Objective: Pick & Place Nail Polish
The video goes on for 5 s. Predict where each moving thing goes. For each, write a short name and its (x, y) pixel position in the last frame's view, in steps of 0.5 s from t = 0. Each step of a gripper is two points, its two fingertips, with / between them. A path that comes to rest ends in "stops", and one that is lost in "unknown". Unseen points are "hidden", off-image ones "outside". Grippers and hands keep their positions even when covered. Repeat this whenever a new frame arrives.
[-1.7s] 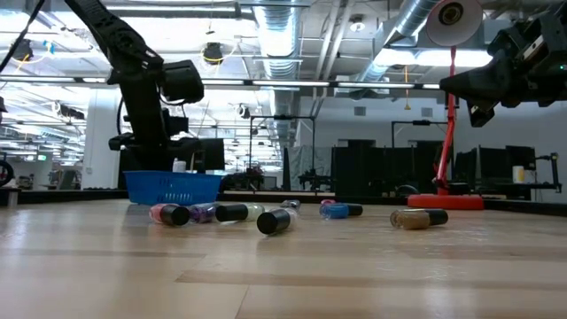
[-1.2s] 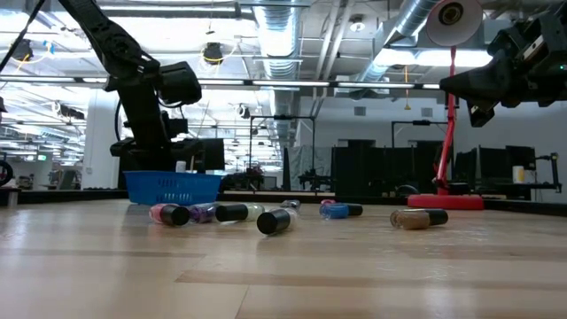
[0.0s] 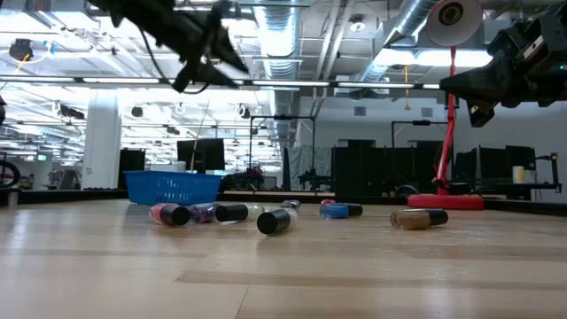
light pink nail polish bottle: (169, 214) (169, 214) (169, 214) (159, 214) (129, 213) (112, 212) (112, 212) (113, 212) (117, 211) (136, 193) (200, 128)
robot's left gripper: (240, 85)/(249, 72) (240, 58)/(229, 33) (208, 144)/(164, 128) (189, 220)/(147, 218) (186, 187)/(161, 179) (167, 156)/(169, 145) (127, 181)/(129, 173) (106, 219)/(104, 217) (103, 231)/(102, 232) (146, 188)/(148, 186) (203, 129)/(206, 127)

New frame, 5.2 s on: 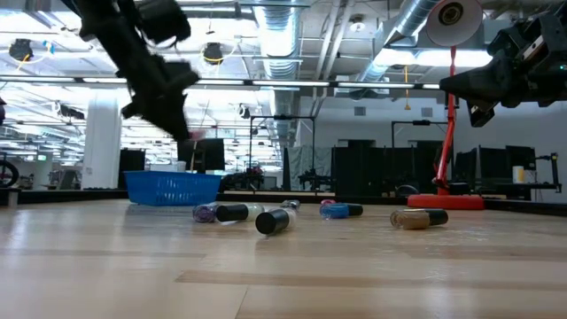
light pink nail polish bottle: (190, 136) (172, 164) hidden hidden hidden hidden hidden hidden hidden hidden hidden
purple nail polish bottle: (207, 213) (207, 213) (207, 213) (207, 213) (207, 213) (207, 213) (207, 213) (207, 213) (208, 212) (215, 212) (223, 205)
pale green nail polish bottle: (240, 213) (240, 213) (240, 213) (240, 213) (240, 213) (240, 213) (240, 213) (240, 213) (240, 213) (245, 213) (254, 213)
robot's left gripper: (184, 142)/(187, 141) (165, 169)/(168, 169) (159, 192)/(162, 192) (160, 191)/(167, 191) (209, 120)/(218, 111) (254, 119)/(247, 107) (244, 174)/(219, 167) (224, 191)/(194, 185) (229, 197)/(200, 197) (224, 215)/(197, 215) (221, 221)/(205, 222)

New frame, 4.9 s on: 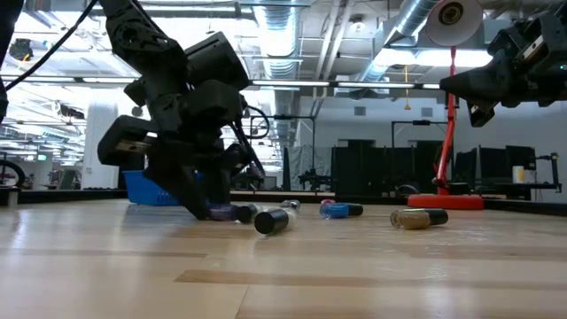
purple nail polish bottle: (223, 213) (224, 175) (225, 137) hidden hidden hidden hidden hidden hidden hidden hidden
pale green nail polish bottle: (252, 214) (264, 213) (277, 213) (282, 213) stops
robot's left gripper: (223, 221)/(203, 221) (216, 223)/(208, 222) (243, 143)/(242, 142) (192, 143)/(194, 143) (157, 180)/(160, 180) (156, 180)/(160, 180) (154, 180)/(160, 180) (233, 112)/(245, 100) (243, 118)/(258, 103) (227, 38)/(235, 15) (212, 14)/outside
robot's right gripper: (439, 88)/(439, 88) (439, 88)/(439, 88) (439, 88)/(439, 88) (439, 88)/(439, 88) (439, 88)/(439, 88) (439, 88)/(439, 88) (439, 88)/(439, 88) (439, 88)/(439, 88) (439, 88)/(439, 88) (441, 47)/(441, 47) (456, 21)/(456, 21)

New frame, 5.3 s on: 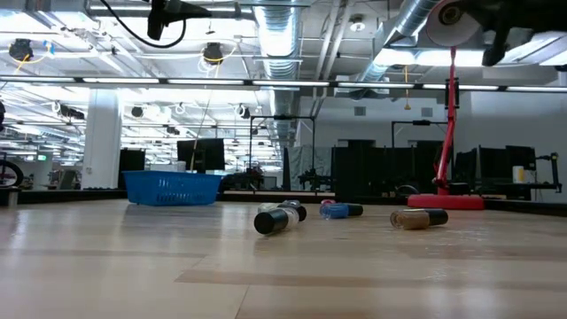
robot's right gripper: (454, 3)/(454, 3) (380, 72)/(394, 84) (332, 151)/(351, 159) (324, 191)/(343, 196) (323, 201)/(342, 206) (326, 198)/(338, 201) (348, 173)/(342, 175) (338, 189)/(329, 188) (340, 197)/(331, 195) (347, 210)/(338, 206) (346, 210)/(345, 209)

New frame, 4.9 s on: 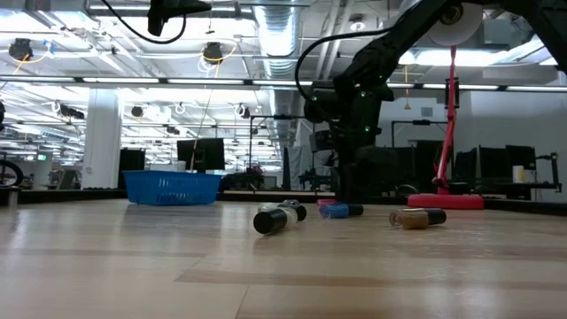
magenta nail polish bottle: (332, 205) (314, 164) (300, 48) hidden hidden hidden hidden hidden hidden (252, 31) (202, 123)
robot's left gripper: (212, 8)/outside (212, 8)/outside outside outside outside outside outside outside outside (254, 27)/(257, 19) (202, 136)/(208, 134)
robot's right gripper: (347, 210)/(344, 209) (328, 182)/(328, 183) (299, 42)/(300, 44) outside/(291, 3) outside outside outside outside outside outside outside/(334, 9)

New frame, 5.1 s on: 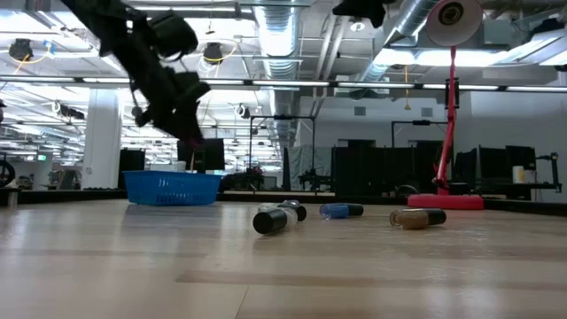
blue nail polish bottle: (342, 211) (342, 211) (342, 211) (342, 211) (342, 211) (342, 211) (342, 211) (324, 161) (307, 112) (303, 38) (300, 5)
robot's left gripper: (194, 146)/(201, 144) (164, 180)/(172, 178) (171, 179)/(184, 175) (214, 133)/(230, 117) (220, 96)/(233, 75) (216, 80)/(228, 59) (216, 80)/(228, 58) (216, 80)/(228, 58) (220, 73)/(231, 50) (246, 1)/outside (274, 2)/outside
robot's right gripper: outside/(333, 13) (334, 2)/(335, 17) (335, 4)/(336, 19) (342, 27)/(346, 43) (359, 122)/(350, 129) (367, 202)/(351, 202) (350, 215)/(340, 214) (345, 214)/(342, 214) (316, 119)/(315, 120) (309, 32)/(310, 34) (303, 11)/(303, 13)

